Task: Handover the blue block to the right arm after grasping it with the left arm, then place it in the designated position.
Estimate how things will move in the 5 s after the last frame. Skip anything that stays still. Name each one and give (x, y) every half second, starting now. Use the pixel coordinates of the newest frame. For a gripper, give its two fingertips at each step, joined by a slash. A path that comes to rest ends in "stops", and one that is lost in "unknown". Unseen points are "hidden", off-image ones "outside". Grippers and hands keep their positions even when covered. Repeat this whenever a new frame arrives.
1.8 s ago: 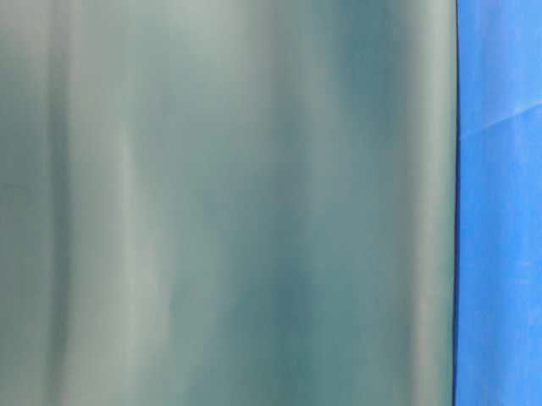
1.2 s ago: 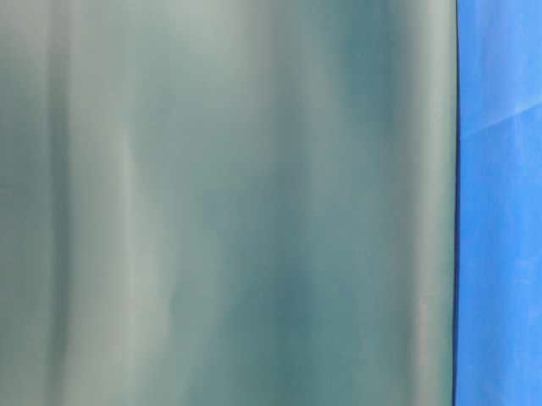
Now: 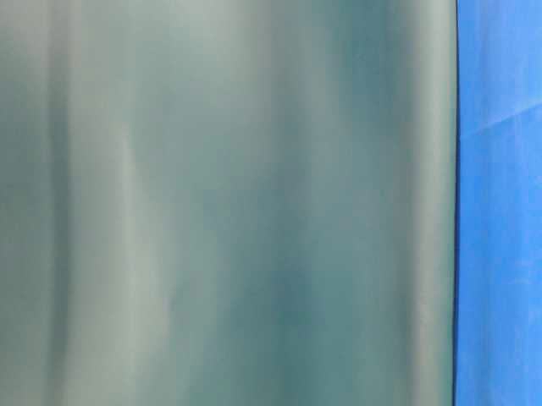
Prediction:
left gripper: outside outside (194, 167)/(215, 174) (287, 166)/(295, 172) (357, 181)/(358, 181) (364, 183)/(368, 180) (364, 182)/(368, 180) (371, 181)/(374, 179) (480, 175)/(473, 177) (526, 171)/(521, 175) (540, 169)/(540, 174)

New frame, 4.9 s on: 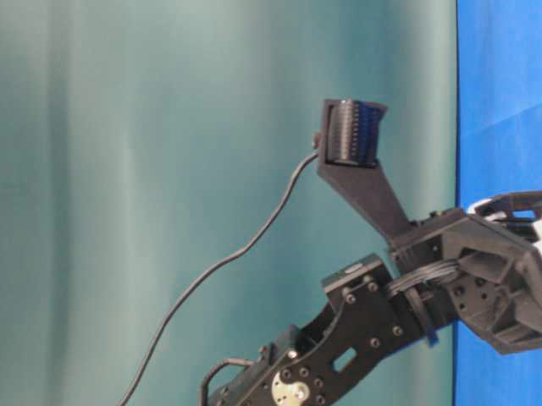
blue block: hidden hidden hidden hidden (409, 218) (298, 228) (275, 233) (275, 233) (268, 234) (237, 245) (187, 268)
left gripper: (540, 169)/(540, 173) (540, 171)/(540, 175) (540, 180)/(540, 183) (533, 194)/(529, 197) (447, 211)/(441, 214) (330, 219)/(330, 224) (306, 222)/(307, 227) (306, 222)/(307, 227) (298, 223)/(300, 227) (262, 231)/(269, 233) (201, 251)/(218, 246)

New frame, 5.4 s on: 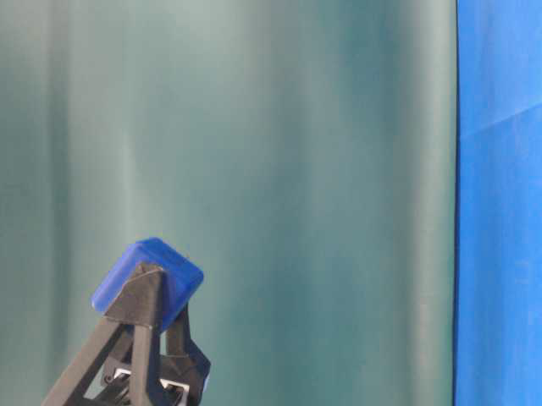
right gripper: outside outside outside outside outside outside outside outside (111, 107)/(213, 87) (103, 232)/(209, 212) (102, 304)/(209, 283)

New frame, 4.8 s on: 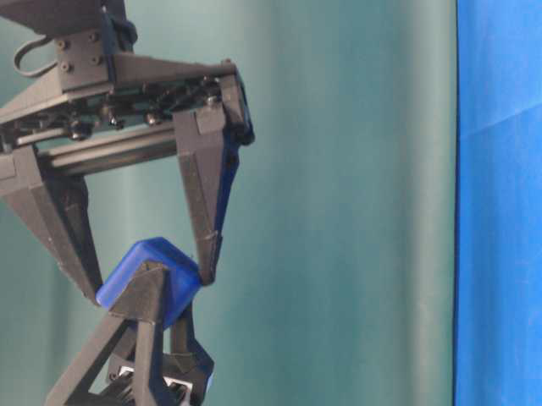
blue block: (151, 286) (156, 286) (161, 286) (162, 272) (146, 200) (131, 129) (135, 111) (142, 110) (153, 106) (154, 98) (154, 98)
right gripper: (99, 304)/(207, 283) (107, 304)/(212, 283) (115, 305)/(218, 283) (119, 292)/(219, 269) (106, 225)/(203, 200) (94, 159)/(188, 132) (101, 141)/(190, 112) (113, 124)/(183, 106) (136, 100)/(166, 101) (147, 89)/(158, 97) (147, 89)/(158, 97)

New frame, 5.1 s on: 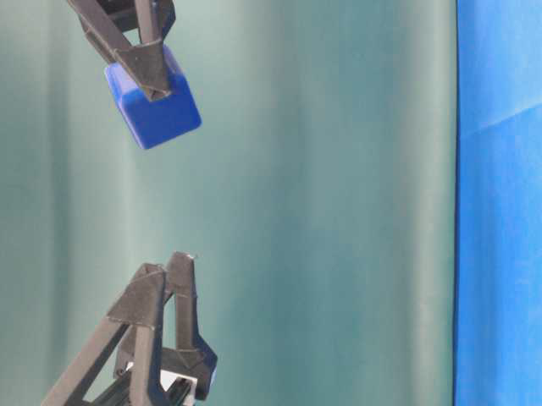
blue block: (154, 98) (155, 98) (181, 88) (239, 55) (240, 54) (240, 54) (333, 104) (481, 164) hidden hidden hidden
right gripper: (147, 89)/(158, 97) (147, 89)/(159, 97) (167, 84)/(190, 85) (223, 58)/(253, 47) (224, 58)/(254, 47) (224, 58)/(255, 47) (314, 106)/(361, 93) (460, 161)/(493, 152) (529, 192)/(540, 187) (540, 211)/(540, 207) (540, 211)/(540, 211)

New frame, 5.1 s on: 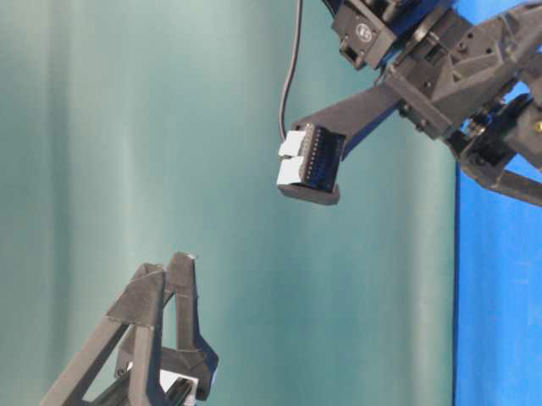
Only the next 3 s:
right gripper: (540, 211)/(540, 211) (540, 214)/(540, 210) (448, 191)/(459, 180) (298, 136)/(310, 118) (217, 85)/(208, 62) (201, 83)/(187, 56) (197, 87)/(181, 53)

